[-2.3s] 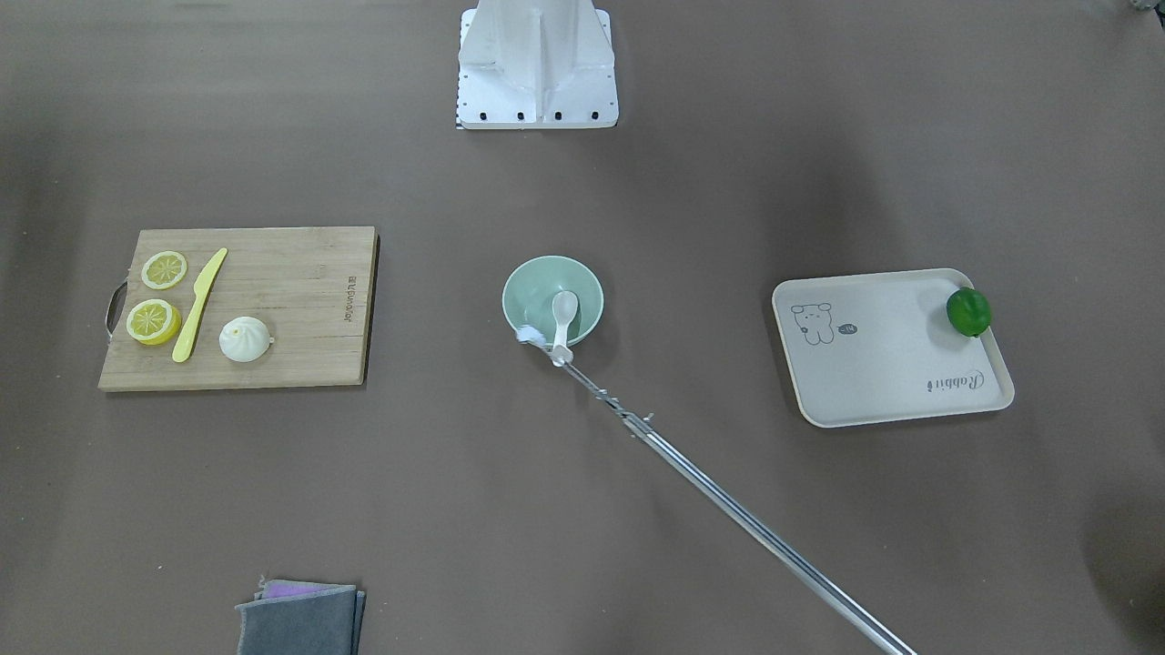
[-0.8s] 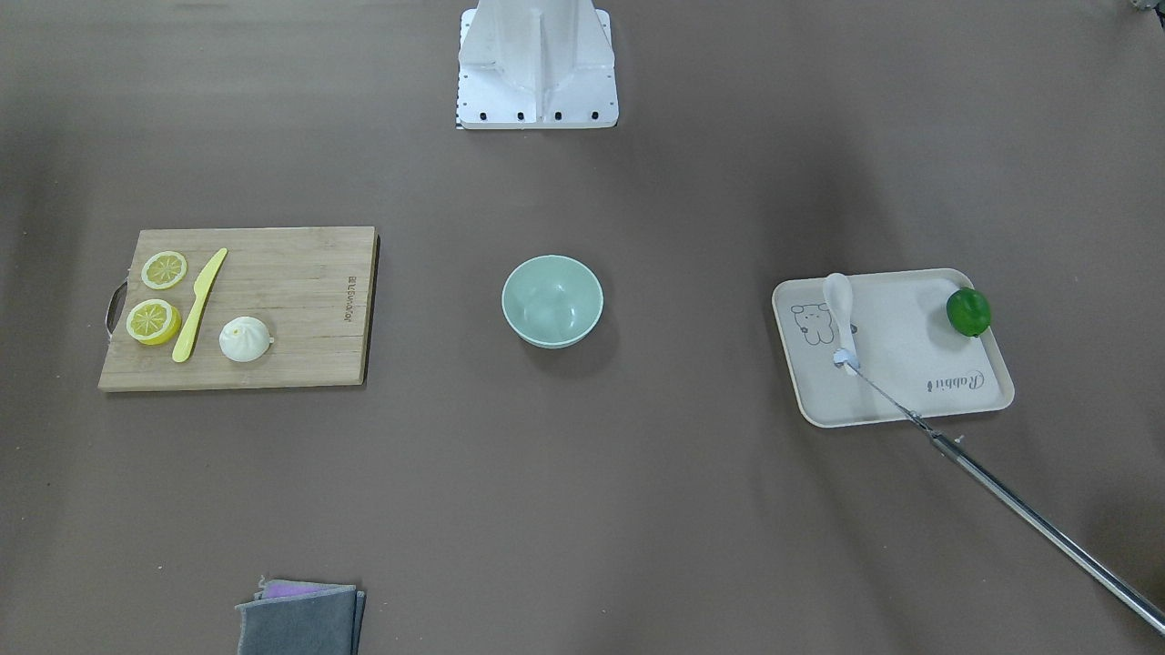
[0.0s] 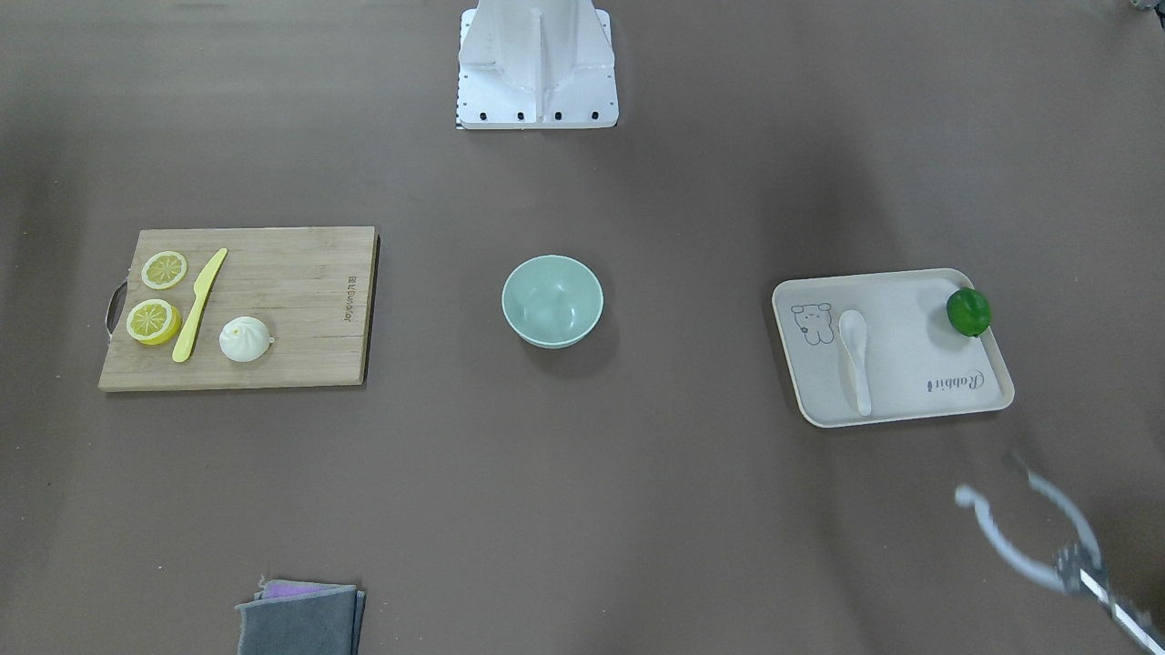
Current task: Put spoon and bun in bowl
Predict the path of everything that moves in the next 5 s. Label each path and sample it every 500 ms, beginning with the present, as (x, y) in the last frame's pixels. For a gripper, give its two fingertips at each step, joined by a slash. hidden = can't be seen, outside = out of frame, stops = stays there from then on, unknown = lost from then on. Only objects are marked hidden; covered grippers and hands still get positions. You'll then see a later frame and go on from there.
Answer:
white bun: (244, 338) (244, 338) (244, 338) (244, 338) (244, 338) (244, 338) (244, 338) (244, 338) (244, 338) (265, 334) (291, 329)
robot's left gripper: outside outside outside outside outside outside outside/(1144, 235) outside/(1117, 244) outside/(1107, 248) stops
robot's right gripper: outside outside outside outside outside outside (112, 331)/(41, 344) (248, 323)/(184, 334) (277, 316)/(219, 327) (260, 324)/(238, 328) (269, 321)/(258, 323)

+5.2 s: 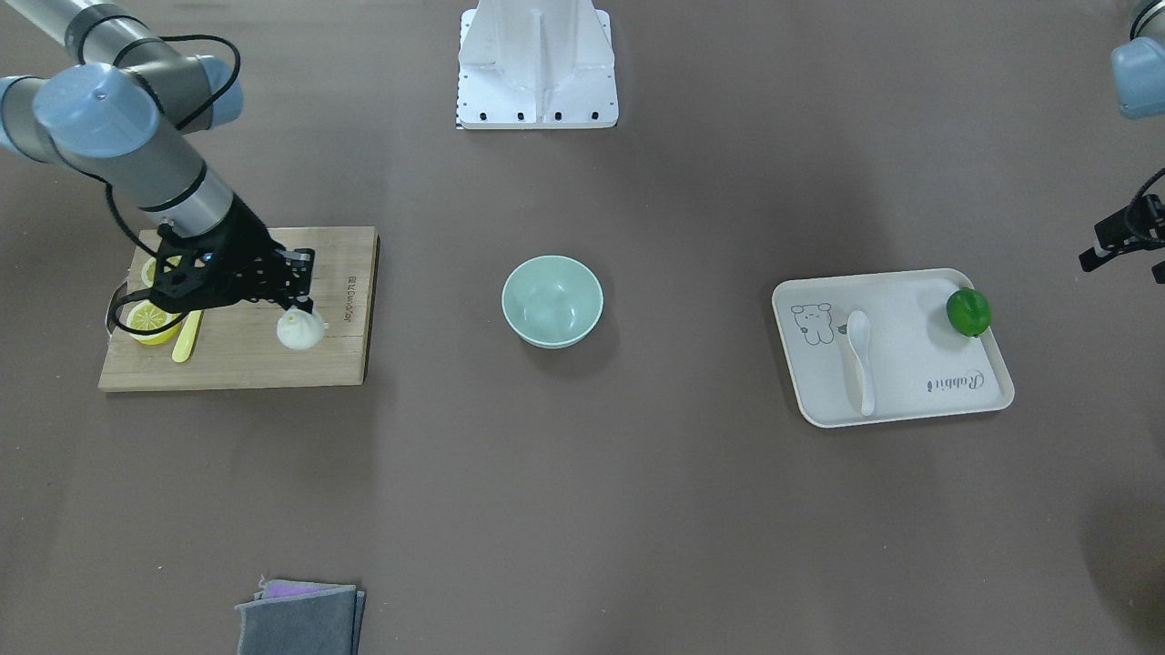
white spoon: (859, 358) (859, 358) (859, 358) (859, 358) (856, 360) (855, 361) (854, 363) (854, 364) (763, 347) (663, 328) (580, 313)
white bun: (300, 327) (446, 282) (542, 259) (550, 275) (546, 300) stops
robot's left gripper: (1161, 272)/(1092, 261) (1069, 315)/(997, 308) (1024, 327)/(954, 321) (989, 347)/(922, 342) (934, 344)/(872, 340) (908, 351)/(853, 347) (890, 360)/(854, 356) (873, 363)/(860, 362) (800, 367)/(787, 366) (647, 332)/(634, 331) (584, 306)/(571, 305)
robot's right gripper: (310, 312)/(301, 313) (489, 251)/(482, 251) (557, 247)/(551, 247) (555, 266)/(550, 266) (570, 268)/(522, 270) (504, 265)/(438, 268) (457, 272)/(390, 274) (432, 269)/(365, 271) (360, 272)/(290, 276) (265, 283)/(192, 289) (225, 283)/(150, 289)

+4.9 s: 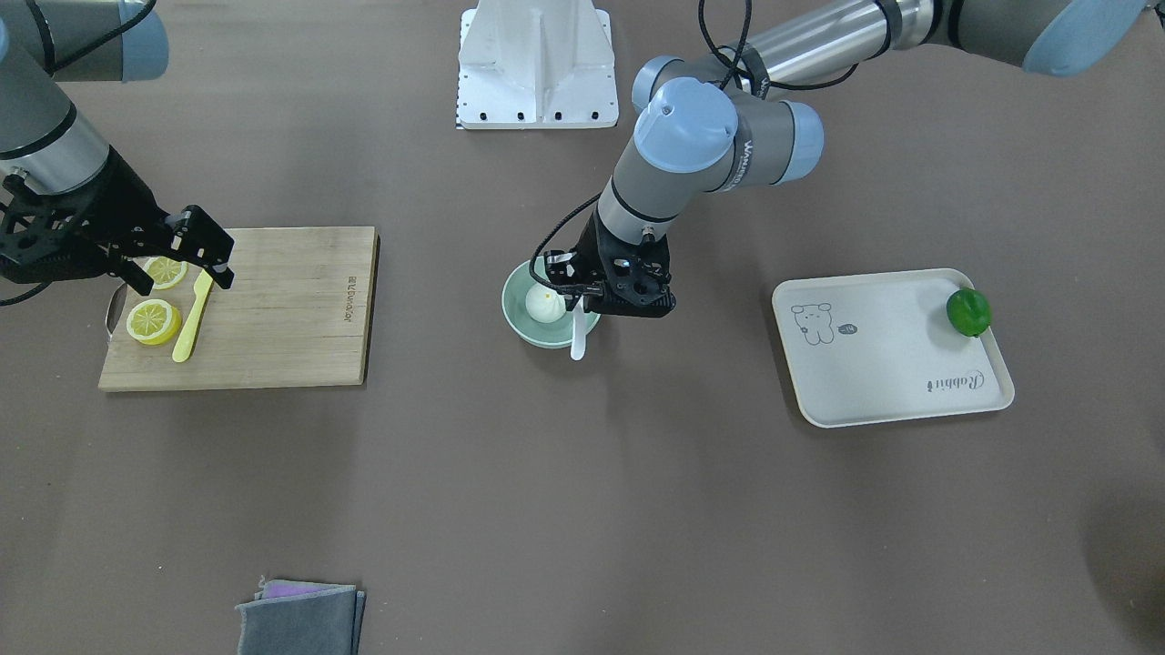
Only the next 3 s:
robot's left gripper: (587, 307)/(574, 306) (606, 311)/(570, 308) (788, 316)/(718, 305) (1112, 285)/(1024, 268) outside outside outside
robot's right gripper: (228, 284)/(154, 291) (210, 270)/(135, 276) (138, 265)/(59, 274) outside outside outside outside

